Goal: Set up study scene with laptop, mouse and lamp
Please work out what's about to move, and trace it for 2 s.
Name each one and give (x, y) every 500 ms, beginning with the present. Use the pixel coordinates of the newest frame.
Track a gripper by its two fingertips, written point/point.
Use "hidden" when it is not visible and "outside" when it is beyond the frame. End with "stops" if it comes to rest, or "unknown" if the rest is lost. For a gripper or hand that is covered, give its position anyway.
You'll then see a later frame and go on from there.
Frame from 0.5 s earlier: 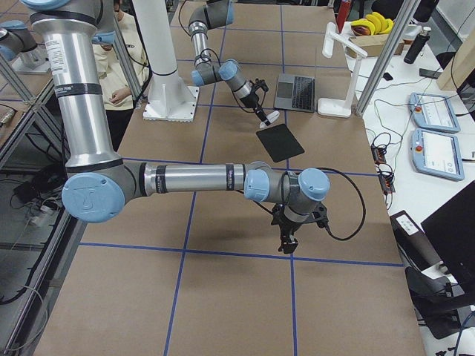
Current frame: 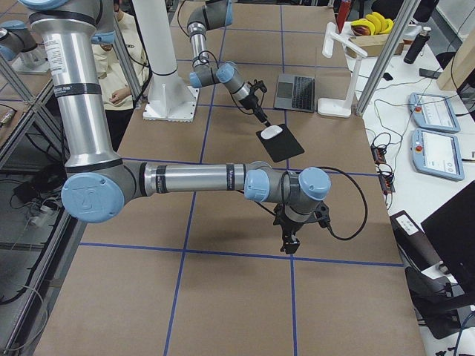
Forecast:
robot's left gripper: (267, 119)/(270, 126) (266, 112)/(267, 119) (259, 85)/(259, 94) (271, 61)/(270, 71) (284, 34)/(283, 42)
robot's right gripper: (276, 226)/(283, 250) (278, 228)/(286, 253) (278, 229)/(285, 254) (279, 231)/(285, 257) (274, 238)/(279, 265)

